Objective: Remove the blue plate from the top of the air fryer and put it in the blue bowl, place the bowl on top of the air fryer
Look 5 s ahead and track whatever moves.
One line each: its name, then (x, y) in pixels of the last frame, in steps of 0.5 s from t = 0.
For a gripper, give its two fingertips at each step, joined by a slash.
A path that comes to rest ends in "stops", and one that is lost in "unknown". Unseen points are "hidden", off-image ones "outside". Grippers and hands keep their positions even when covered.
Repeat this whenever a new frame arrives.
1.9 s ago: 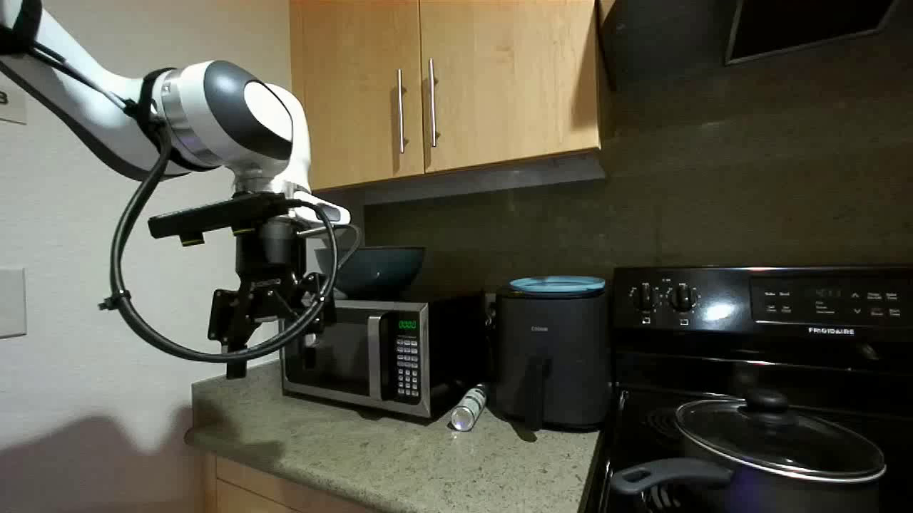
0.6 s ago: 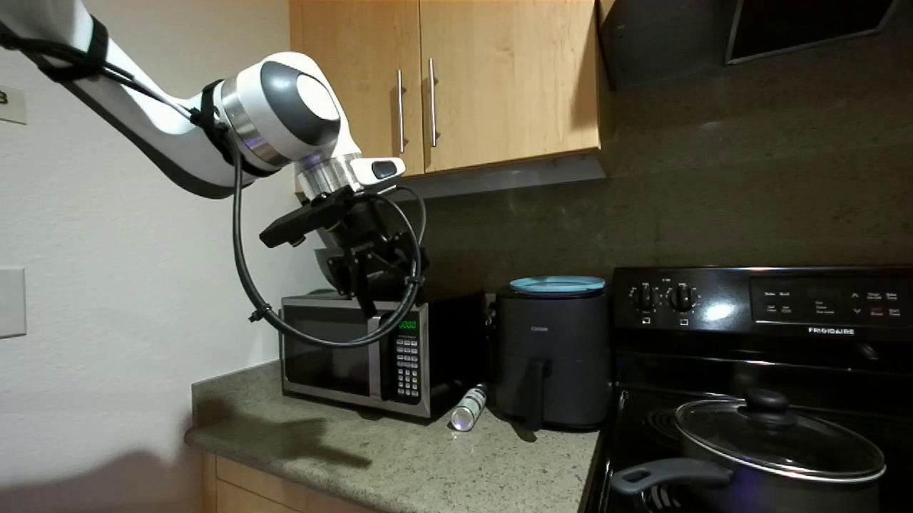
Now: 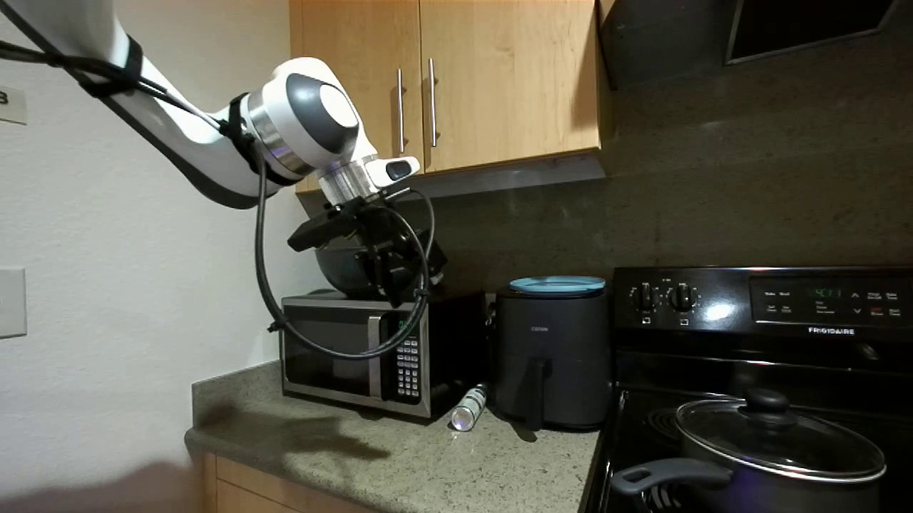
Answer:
gripper: (440, 299)/(401, 305) (517, 306)/(485, 307) (519, 307)/(487, 307) (519, 284)/(492, 280) (539, 281)/(515, 276) (541, 276)/(520, 268) (563, 281)/(548, 272) (564, 284)/(549, 274) (565, 287)/(549, 278) (556, 293)/(538, 286) (557, 292)/(538, 286)

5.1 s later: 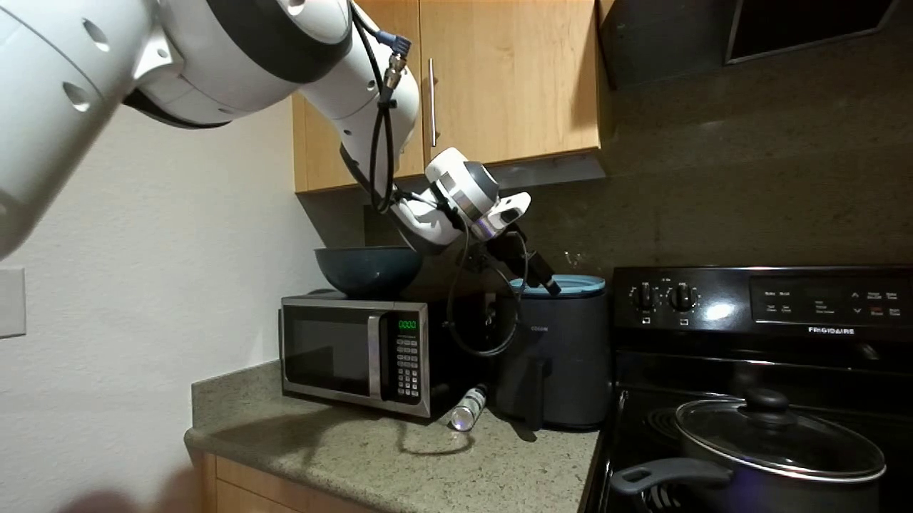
light blue plate: (558, 285) (550, 284) (548, 286) (548, 286) (548, 286) (548, 286) (548, 286) (544, 286) (536, 286) stops
gripper: (557, 293)/(538, 287) (559, 295)/(541, 289) (559, 294)/(541, 288) (556, 292)/(538, 286) (563, 293)/(545, 286) (569, 297)/(552, 290) (558, 296)/(545, 291) (549, 298)/(544, 294) (549, 296)/(547, 293) (541, 298)/(534, 291) (530, 304)/(520, 291)

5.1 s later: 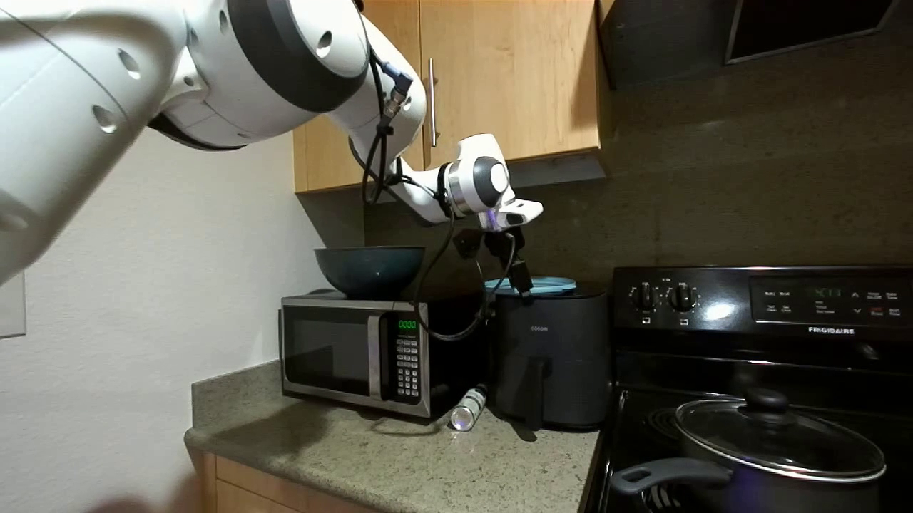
light blue plate: (531, 286) (531, 286) (525, 286) (511, 284) (496, 282) (487, 276) (488, 258) (484, 234) (471, 210) (451, 207) (428, 222)
gripper: (529, 305)/(519, 291) (529, 306)/(520, 291) (528, 301)/(524, 292) (528, 299)/(525, 293) (508, 284)/(507, 282) (494, 274)/(493, 272) (491, 233)/(489, 231) (489, 219)/(488, 217) (480, 194)/(479, 191) (446, 201)/(446, 198) (438, 212)/(438, 210)

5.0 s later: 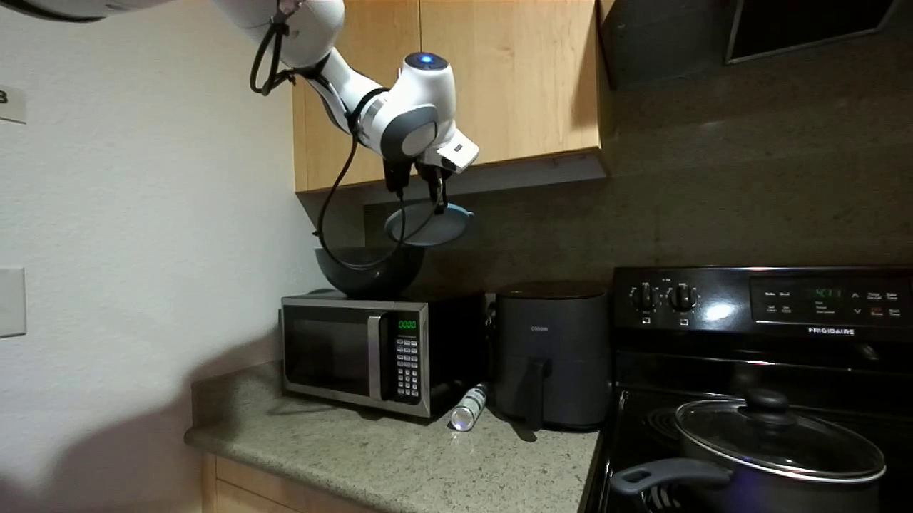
gripper: (438, 212)/(438, 210) (397, 232)/(395, 230) (387, 260)/(385, 258) (401, 275)/(393, 270) (413, 268)/(393, 256) (419, 255)/(395, 240) (412, 223)/(386, 211) (434, 224)/(408, 214) (446, 245)/(421, 240) (426, 261)/(406, 256) (430, 264)/(422, 261)

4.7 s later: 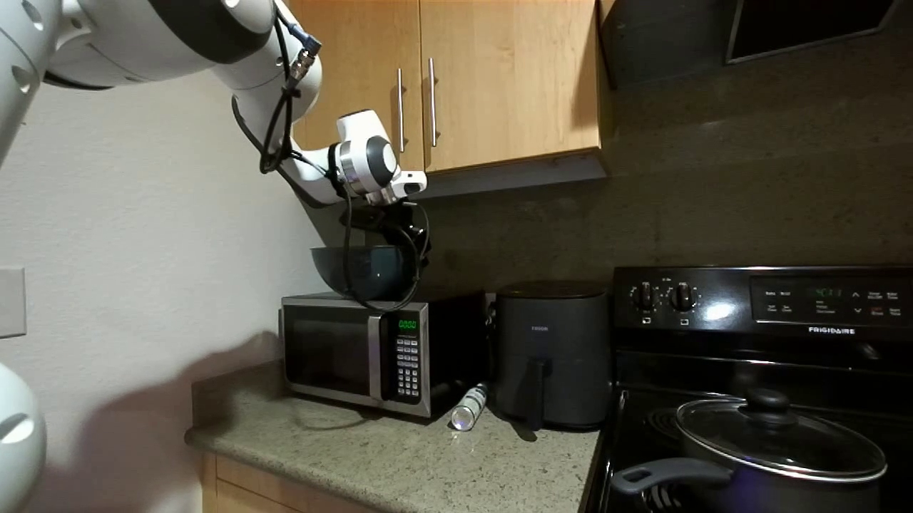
dark blue bowl: (368, 271) (394, 268) (425, 264) (474, 250) (509, 240) (513, 246) (530, 252) (547, 257) (558, 261) stops
gripper: (425, 265)/(409, 260) (433, 262)/(427, 261) (460, 250)/(457, 249) (511, 235)/(508, 233) (538, 226)/(536, 224) (535, 237)/(533, 235) (554, 241)/(552, 239) (572, 253)/(571, 250) (571, 260)/(567, 251) (560, 241)/(550, 228) (554, 229)/(542, 216)

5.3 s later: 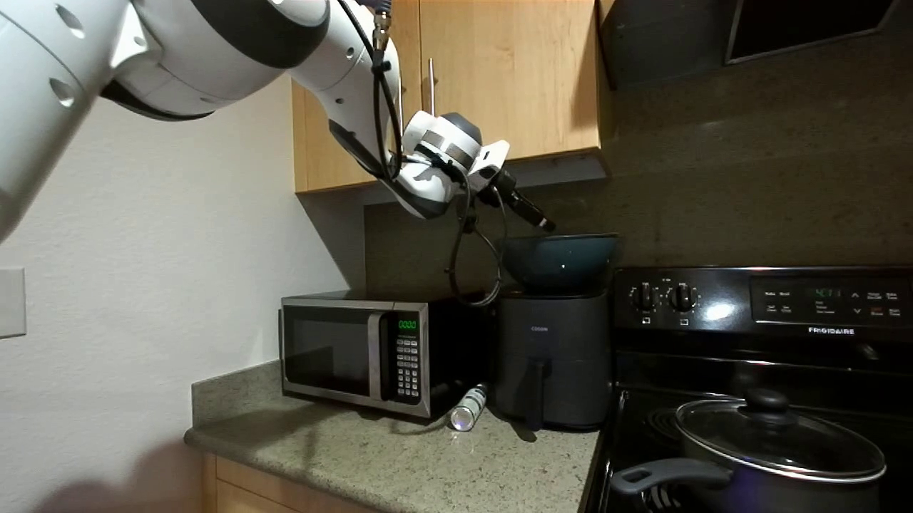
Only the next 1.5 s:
gripper: (553, 228)/(543, 215) (540, 228)/(531, 221) (546, 199)/(537, 199) (570, 152)/(563, 157)

